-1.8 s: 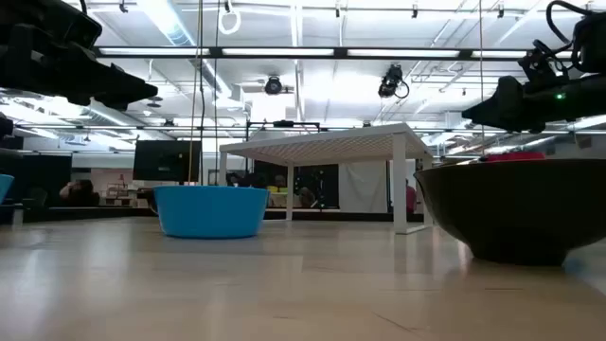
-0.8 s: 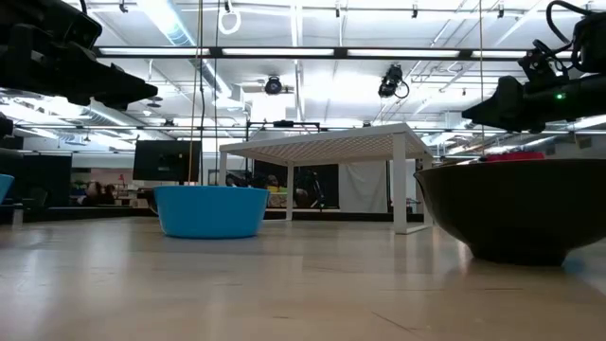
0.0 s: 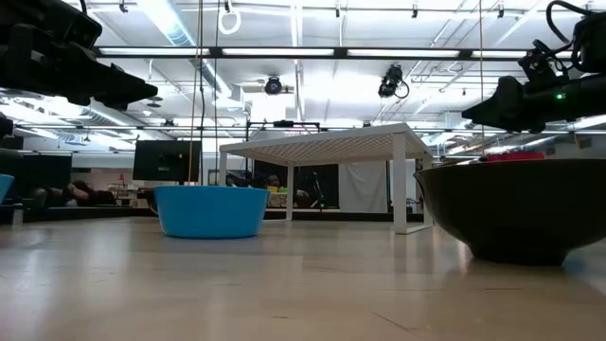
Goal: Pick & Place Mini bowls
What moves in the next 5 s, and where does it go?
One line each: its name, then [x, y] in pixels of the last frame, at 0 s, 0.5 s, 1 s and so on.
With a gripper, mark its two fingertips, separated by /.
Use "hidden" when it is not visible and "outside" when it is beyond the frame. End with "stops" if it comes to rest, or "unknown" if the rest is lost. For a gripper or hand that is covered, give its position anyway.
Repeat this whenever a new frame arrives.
robot's right gripper: [462, 115]/[472, 120] [462, 115]/[472, 120] [462, 115]/[472, 120] [462, 115]/[472, 119] [462, 109]/[472, 117] [463, 97]/[474, 105] [460, 74]/[472, 85] [450, 51]/[462, 68] [454, 6]/[465, 36] outside/[509, 3] outside

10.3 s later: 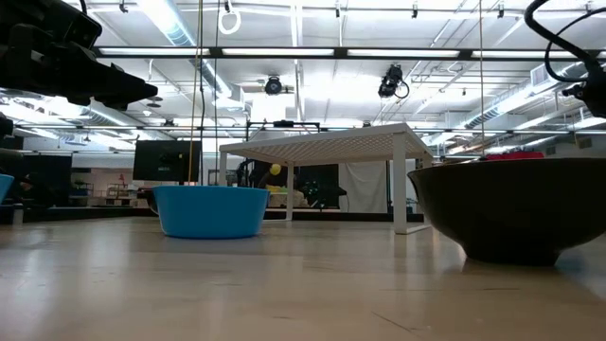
small black bowl: hidden hidden hidden hidden hidden hidden hidden hidden hidden [341, 3] [292, 19]
robot's right gripper: outside outside outside outside outside outside outside outside outside [377, 10]/[378, 10] [322, 41]/[323, 41]

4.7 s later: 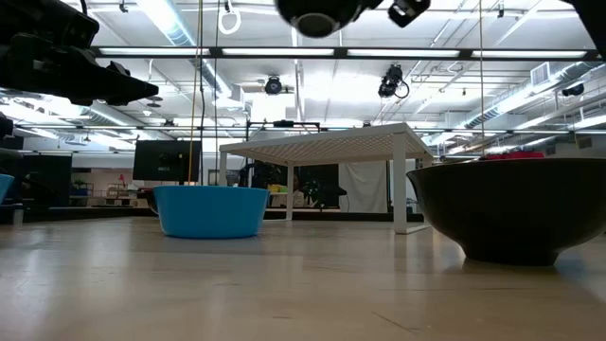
small black bowl: [317, 6] [275, 28] [277, 34] [281, 40] [288, 48] [296, 57] [301, 60] [301, 58] [299, 55] [296, 51] [297, 42]
robot's left gripper: [156, 92]/[143, 90] [157, 92]/[144, 90] [156, 76]/[143, 61] [163, 43]/[151, 22] [202, 9]/outside [224, 33]/[237, 13] [239, 64]/[258, 45] [252, 74]/[272, 56] [262, 68]/[269, 61] [265, 66]/[269, 62] [270, 62]/[271, 60]
robot's right gripper: [351, 19]/[352, 19] [311, 48]/[312, 48] [311, 53]/[311, 54] [319, 60]/[320, 60] [320, 62]/[321, 62] [331, 71]/[331, 72] [330, 72]/[331, 72] [327, 69]/[327, 69] [328, 68]/[329, 68] [327, 66]/[330, 68] [321, 66]/[331, 74]

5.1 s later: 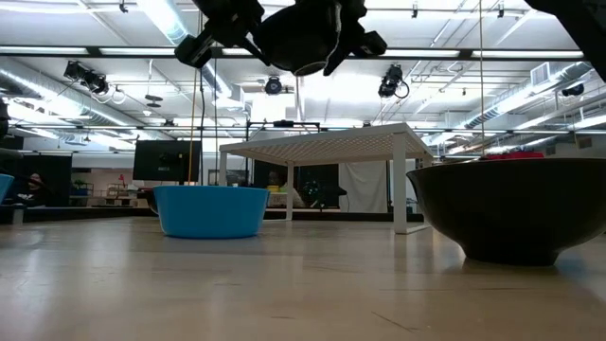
small black bowl: [298, 39] [290, 42] [297, 32] [299, 21] [296, 20] [278, 31] [252, 49] [251, 76] [279, 93] [292, 107] [291, 120]
robot's left gripper: [270, 61]/[271, 59] [262, 66]/[263, 65] [273, 57]/[274, 56] [274, 47]/[275, 45] [274, 47]/[275, 46] [259, 70]/[260, 69] [226, 68]/[226, 67] [228, 98]/[228, 97] [267, 105]/[268, 104] [271, 112]/[272, 111] [273, 124]/[274, 123]
robot's right gripper: [319, 67]/[332, 77] [317, 55]/[334, 70] [323, 44]/[337, 59] [320, 28]/[327, 48] outside/[340, 18] outside outside outside outside outside outside

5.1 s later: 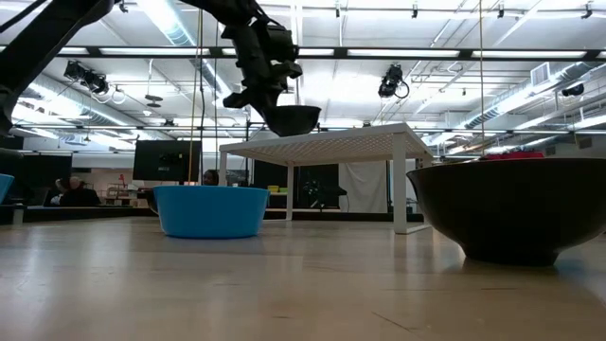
robot's left gripper: [273, 124]/[274, 124] [279, 134]/[280, 133] [273, 135]/[279, 132] [269, 137]/[281, 131] [266, 120]/[278, 114] [273, 80]/[281, 69] outside outside outside outside outside

